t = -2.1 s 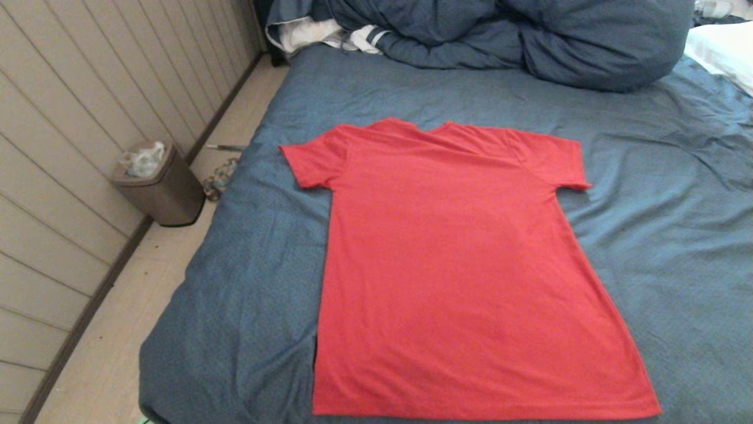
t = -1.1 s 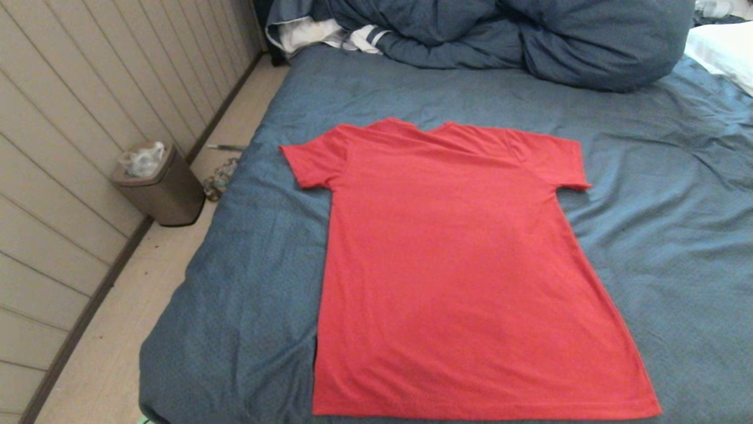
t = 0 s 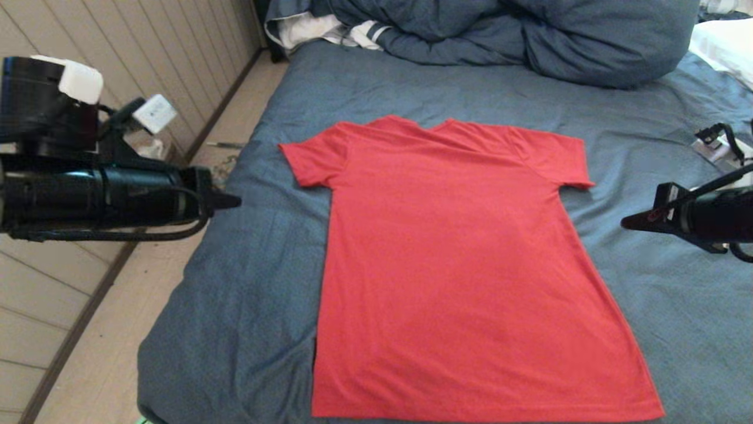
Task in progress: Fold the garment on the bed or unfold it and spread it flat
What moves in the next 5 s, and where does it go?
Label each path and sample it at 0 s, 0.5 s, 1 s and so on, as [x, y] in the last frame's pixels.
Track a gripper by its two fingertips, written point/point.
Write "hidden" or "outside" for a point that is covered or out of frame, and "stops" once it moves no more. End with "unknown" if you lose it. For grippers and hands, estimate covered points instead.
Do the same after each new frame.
robot's left gripper: [237, 201]/[238, 201] [273, 174]/[274, 173] [289, 158]/[290, 158] [281, 142]/[281, 142] [282, 149]/[282, 149] [281, 147]/[282, 147] [281, 150]/[282, 150] [277, 150]/[277, 150] [274, 149]/[274, 149] [271, 154]/[272, 154] [272, 157]/[273, 156]
robot's right gripper: [620, 223]/[622, 223] [617, 214]/[618, 215] [618, 187]/[620, 188] [601, 182]/[602, 183] [581, 176]/[605, 187] [574, 177]/[595, 190] [571, 180]/[572, 181] [554, 163]/[555, 163] [501, 151]/[503, 151] [475, 163]/[482, 164] [473, 151]/[502, 156]

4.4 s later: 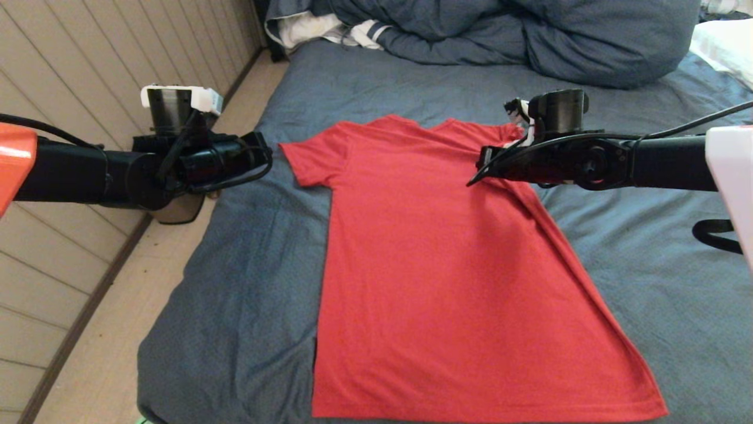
robot's right gripper: [478, 161]/[479, 162] [470, 158]/[496, 162] [501, 128]/[539, 136] [499, 140]/[539, 148] [498, 151]/[526, 158] [510, 148]/[511, 148] [492, 139]/[494, 139] [474, 143]/[475, 143] [465, 139]/[487, 143] [483, 110]/[512, 120] [537, 135]/[538, 135]

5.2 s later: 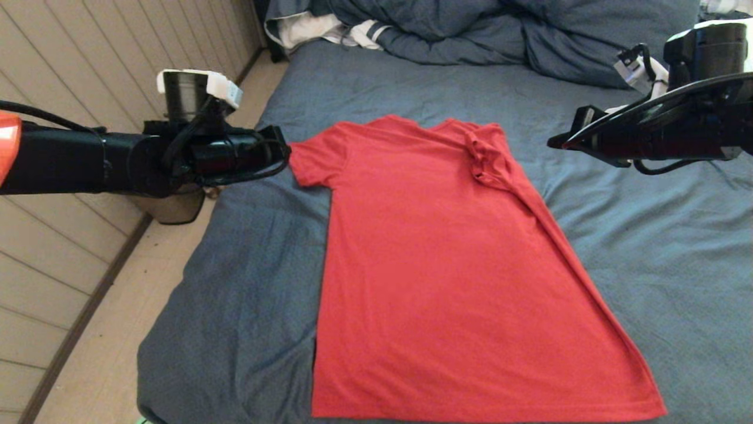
robot's left gripper: [290, 151]/[290, 151] [300, 170]/[313, 162] [290, 184]/[318, 166] [294, 185]/[324, 164] [312, 175]/[314, 174] [306, 152]/[307, 152] [355, 168]/[355, 168] [371, 185]/[371, 185] [353, 184]/[379, 180] [311, 153]/[349, 142] [301, 161]/[342, 149]

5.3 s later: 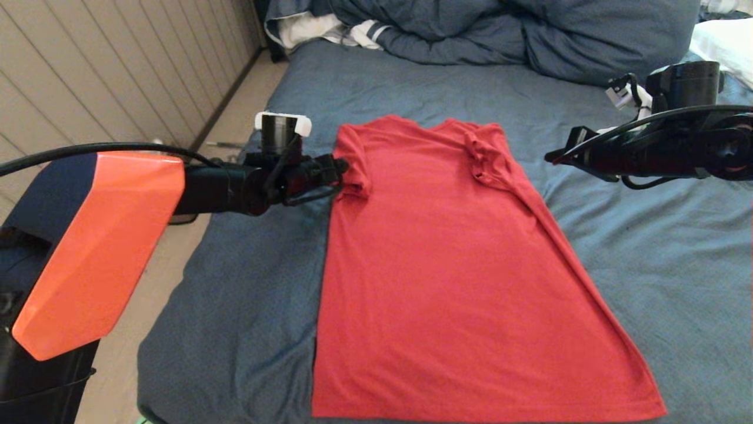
robot's left gripper: [309, 177]/[349, 165] [327, 179]/[344, 174] [337, 161]/[338, 161] [342, 134]/[343, 134] [379, 149]/[380, 149] [386, 162]/[386, 162] [385, 168]/[386, 168] [379, 168]/[404, 166] [390, 172]/[434, 169] [410, 191]/[462, 191] [327, 138]/[378, 126]

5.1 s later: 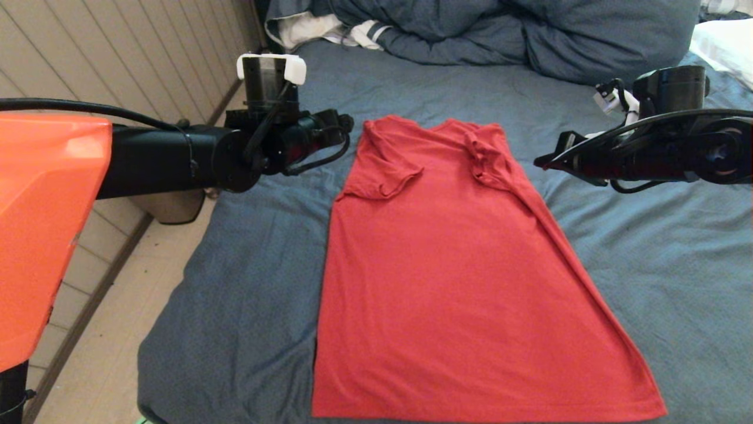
robot's left gripper: [307, 136]/[357, 123] [293, 166]/[345, 153] [229, 244]/[287, 235] [209, 314]/[267, 310] [236, 314]/[292, 308] [268, 306]/[287, 304] [308, 319]/[309, 319] [322, 324]/[323, 324] [322, 336]/[323, 336] stops
robot's right gripper: [533, 160]/[535, 161] [539, 172]/[541, 172] [587, 226]/[589, 227] [632, 287]/[633, 288] [647, 303]/[649, 303] [641, 298]/[643, 299] [636, 310]/[638, 310] [624, 322]/[638, 326] [609, 343]/[646, 351] [611, 367]/[637, 373] [621, 367]/[623, 368]

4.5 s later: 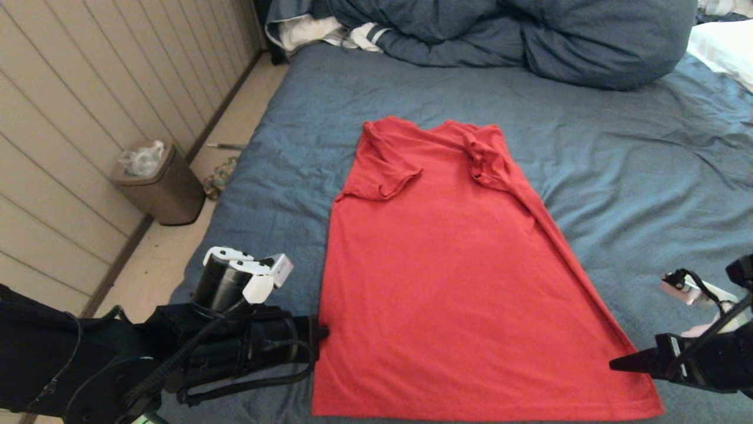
red T-shirt: [464, 283] [464, 283] [464, 283] [464, 283] [464, 283] [458, 290] [451, 298] [444, 306] [437, 310] [429, 314] [433, 282]
robot's left gripper: [326, 333]/[327, 333] [327, 334]/[328, 334] [324, 323]/[338, 322] [316, 322]/[354, 321] [307, 337]/[352, 338] [334, 351]/[357, 355] [337, 359]/[337, 359] [294, 380]/[295, 380] outside [220, 418]/[221, 419] [291, 289]/[292, 289]
robot's right gripper: [610, 366]/[638, 372] [621, 367]/[623, 368] [620, 367]/[622, 367] [615, 366]/[616, 366] [614, 368]/[615, 368] [614, 369]/[615, 370] [615, 372]/[617, 372] [645, 414]/[647, 414] outside outside [653, 337]/[655, 337]

